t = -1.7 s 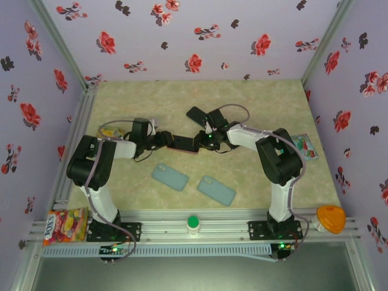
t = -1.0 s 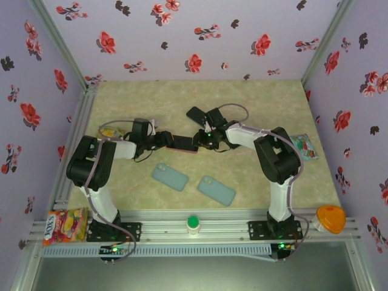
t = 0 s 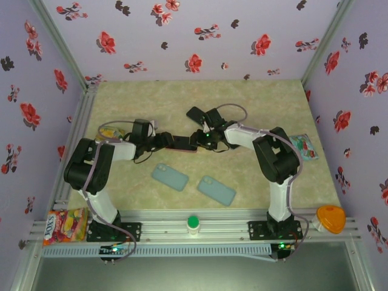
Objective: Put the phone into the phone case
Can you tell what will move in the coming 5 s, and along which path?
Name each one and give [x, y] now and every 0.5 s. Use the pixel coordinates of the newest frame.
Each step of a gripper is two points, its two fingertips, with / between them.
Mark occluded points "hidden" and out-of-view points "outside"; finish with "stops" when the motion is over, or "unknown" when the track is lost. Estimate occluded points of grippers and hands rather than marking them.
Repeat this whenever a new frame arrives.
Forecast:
robot's right gripper: [192, 143]/[200, 146] [195, 143]/[196, 144] [195, 150]/[195, 150] [195, 151]/[195, 151] [194, 151]/[194, 151] [194, 152]/[195, 152] [194, 151]/[195, 151] [198, 145]/[199, 145] [197, 132]/[197, 132] [197, 135]/[197, 135] [197, 136]/[197, 136]

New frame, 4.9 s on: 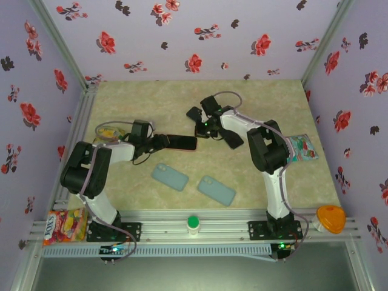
robot's right gripper: [197, 136]/[197, 136] [197, 136]/[197, 137] [196, 137]/[197, 137] [196, 137]/[196, 137] [196, 138]/[197, 138] [196, 139]/[197, 139] [196, 139]/[197, 139] [196, 140]/[196, 140] [197, 147]/[197, 147] [196, 150]/[197, 150] [197, 151]/[197, 151]

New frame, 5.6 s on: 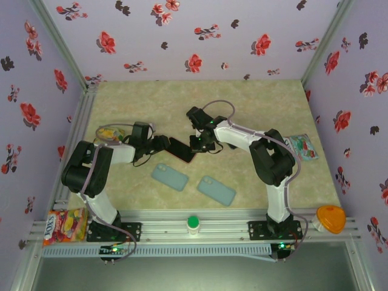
black phone in pink case: [181, 150] [181, 150] [181, 150] [181, 150] [181, 150] [181, 149] [183, 148] [184, 145] [178, 140] [171, 133] [166, 128]
robot's left gripper: [163, 145]/[169, 142] [163, 145]/[169, 142] [163, 145]/[169, 142] [161, 144]/[167, 141] [159, 150]/[166, 148] [162, 153]/[168, 150] [166, 145]/[172, 142] [170, 137]/[176, 135] [161, 141]/[167, 139] [151, 145]/[157, 142] [146, 150]/[153, 146]
robot's right gripper: [195, 151]/[196, 151] [195, 153]/[196, 153] [195, 154]/[196, 154] [195, 153]/[195, 153] [191, 152]/[195, 152] [195, 161]/[198, 162] [194, 160]/[197, 161] [193, 159]/[197, 159] [186, 153]/[190, 154] [177, 147]/[181, 148] [169, 142]/[173, 143]

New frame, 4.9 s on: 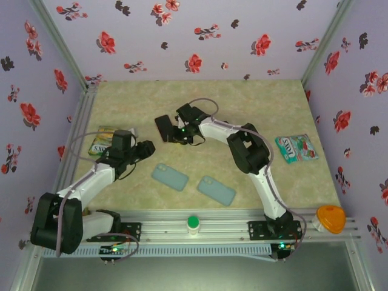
light blue phone case: [170, 177] [170, 177] [170, 177] [170, 177] [170, 177] [170, 177] [171, 175] [180, 166] [188, 157] [192, 154] [192, 154]
robot's left gripper: [146, 149]/[153, 146] [147, 153]/[154, 149] [154, 156]/[161, 153] [153, 168]/[160, 165] [150, 170]/[157, 166] [149, 169]/[156, 165] [148, 168]/[155, 165] [148, 169]/[155, 165] [148, 168]/[155, 164] [148, 168]/[155, 164] [155, 155]/[162, 151]
robot's right gripper: [170, 142]/[173, 143] [176, 147]/[181, 148] [202, 138]/[209, 139] [183, 160]/[191, 158] [175, 170]/[181, 167] [173, 173]/[179, 170] [177, 171]/[179, 169] [186, 161]/[187, 160] [196, 153]/[198, 151] [200, 145]/[207, 140] [223, 132]/[238, 130]

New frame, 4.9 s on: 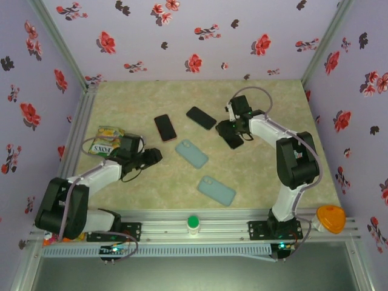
black phone: [230, 135] [230, 135] [230, 135] [226, 138] [226, 138] [226, 139] [226, 140] [226, 141] [226, 141] [226, 142] [219, 145]
robot's left gripper: [153, 160]/[160, 156] [158, 147]/[166, 143] [159, 147]/[166, 143] [159, 147]/[166, 143] [159, 147]/[166, 143] [159, 146]/[166, 142] [161, 139]/[169, 135] [162, 139]/[170, 136] [162, 140]/[170, 136] [162, 139]/[170, 136] [167, 133]/[175, 131]
robot's right gripper: [222, 131]/[236, 129] [221, 134]/[237, 131] [220, 137]/[236, 134] [218, 140]/[232, 136] [217, 140]/[233, 135] [218, 140]/[231, 136] [217, 149]/[228, 145] [218, 145]/[235, 141] [217, 145]/[234, 141] [219, 144]/[232, 141] [216, 146]/[228, 142]

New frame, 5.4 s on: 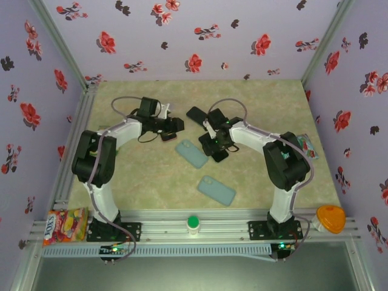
black phone: [213, 148] [211, 151] [209, 149] [209, 149] [209, 149] [209, 150] [209, 150] [209, 151] [207, 142] [205, 136] [204, 132]
robot's left gripper: [179, 130]/[186, 128] [187, 135]/[194, 133] [191, 138]/[197, 136] [194, 140]/[200, 138] [197, 140]/[202, 138] [200, 144]/[204, 142] [202, 145]/[205, 144] [205, 144]/[205, 143] [204, 138]/[204, 138] [197, 127]/[198, 126] [194, 128]/[195, 127]
robot's right gripper: [209, 151]/[220, 146] [207, 155]/[218, 149] [205, 152]/[216, 146] [204, 153]/[215, 146] [204, 153]/[215, 146] [204, 153]/[215, 146] [204, 153]/[215, 146] [205, 153]/[217, 146] [210, 144]/[228, 138] [218, 139]/[230, 144] [215, 130]/[220, 137]

